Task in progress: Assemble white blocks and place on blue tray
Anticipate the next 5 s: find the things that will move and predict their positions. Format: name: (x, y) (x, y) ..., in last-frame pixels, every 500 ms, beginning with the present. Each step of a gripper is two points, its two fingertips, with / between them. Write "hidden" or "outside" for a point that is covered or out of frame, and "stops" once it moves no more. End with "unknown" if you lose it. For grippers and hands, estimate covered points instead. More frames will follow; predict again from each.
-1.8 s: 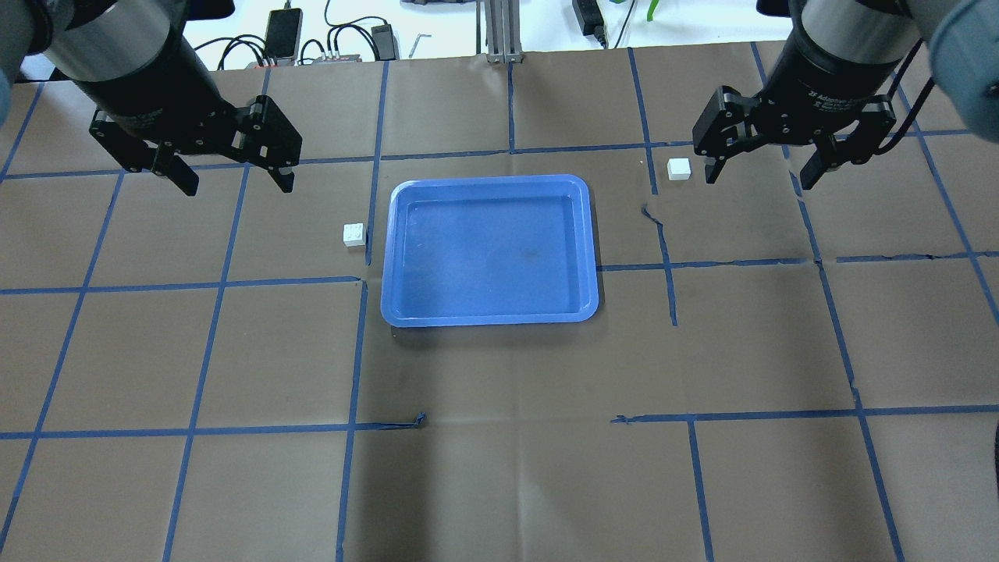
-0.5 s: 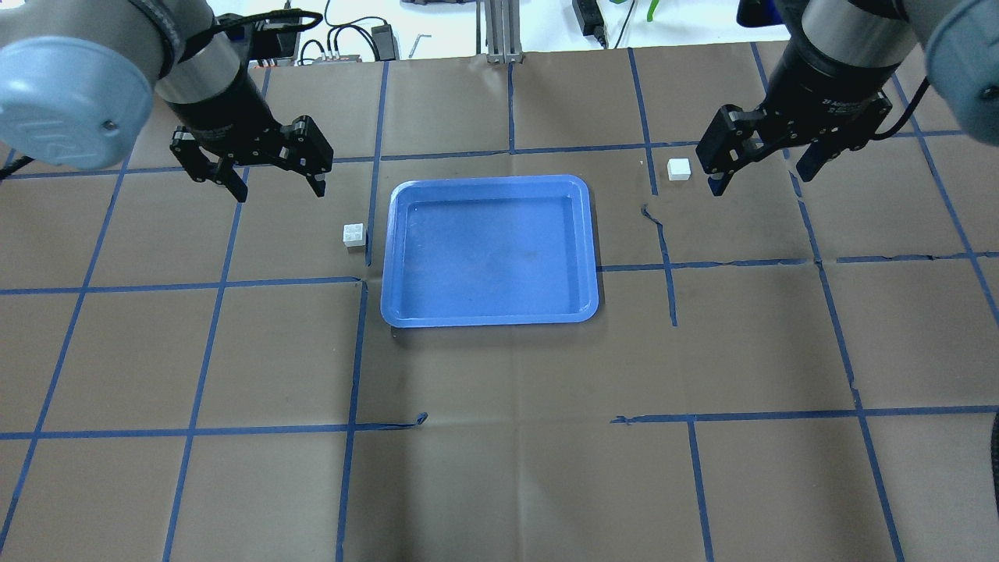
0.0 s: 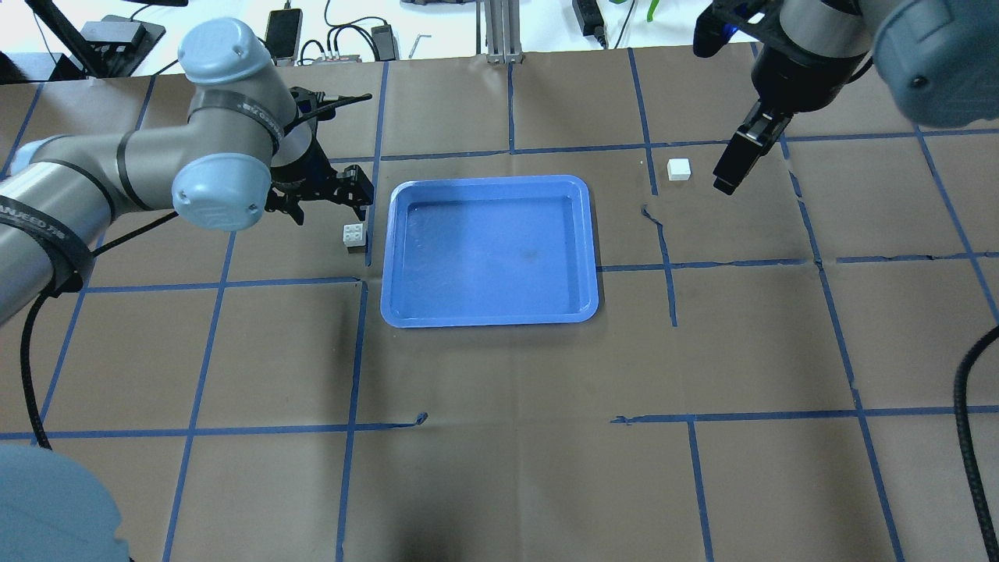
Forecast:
small white block: (354, 236) (354, 236) (354, 236) (348, 236) (340, 226) hidden (446, 242) (469, 252) (486, 263) stops
small white block: (679, 169) (679, 169) (679, 169) (679, 169) (679, 169) (679, 169) (679, 169) (679, 172) (682, 166) (693, 137) (687, 155)
robot's left gripper: (303, 217)/(359, 213) (317, 235)/(369, 230) (326, 244)/(373, 240) (338, 244)/(364, 242) (337, 232)/(356, 231) (366, 225)/(384, 233) (435, 240)/(442, 258) (465, 249)/(468, 267) (477, 259)/(479, 277) (477, 250)/(481, 286) (456, 218)/(463, 268)
robot's right gripper: (723, 186)/(763, 137) (751, 124)/(753, 67) (739, 76)/(733, 26) (724, 110)/(713, 65) (704, 157)/(692, 113) (693, 182)/(680, 140) (690, 192)/(677, 153) (684, 188)/(676, 163) (685, 171)/(681, 155) (693, 149)/(690, 133) (683, 167)/(682, 149)

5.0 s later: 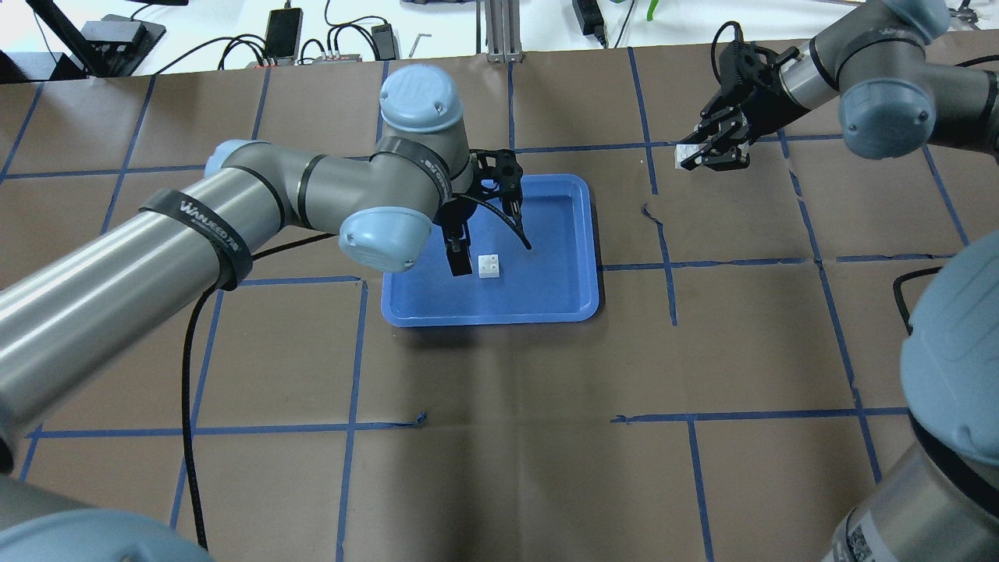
small white block: (687, 155) (618, 183) (549, 212) (521, 233) (514, 250) (507, 262) stops
robot's left gripper: (456, 218)/(463, 268) (383, 190)/(393, 246) (320, 185)/(341, 249) (248, 179)/(302, 227) (195, 191)/(277, 202) (198, 200)/(285, 187) stops
robot's right gripper: (683, 167)/(682, 149) (614, 188)/(617, 170) (533, 220)/(537, 201) (519, 253)/(521, 233) (512, 265)/(514, 245) (505, 273)/(507, 254) stops

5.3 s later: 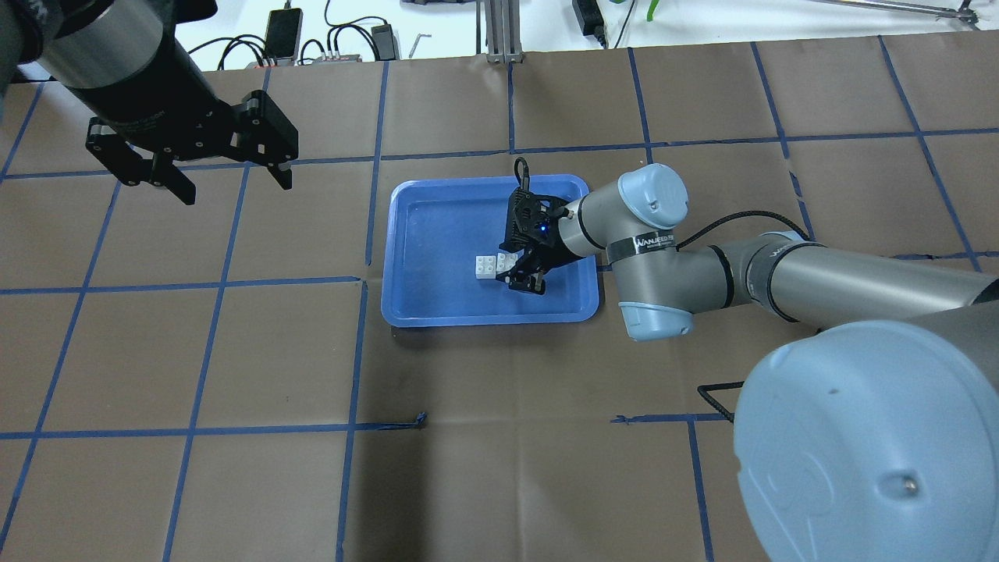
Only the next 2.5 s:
robot's right gripper: (501, 278)/(504, 248) (505, 271)/(517, 222) (538, 255)/(562, 210) (602, 239)/(642, 204) (670, 205)/(734, 186) (691, 195)/(769, 184)

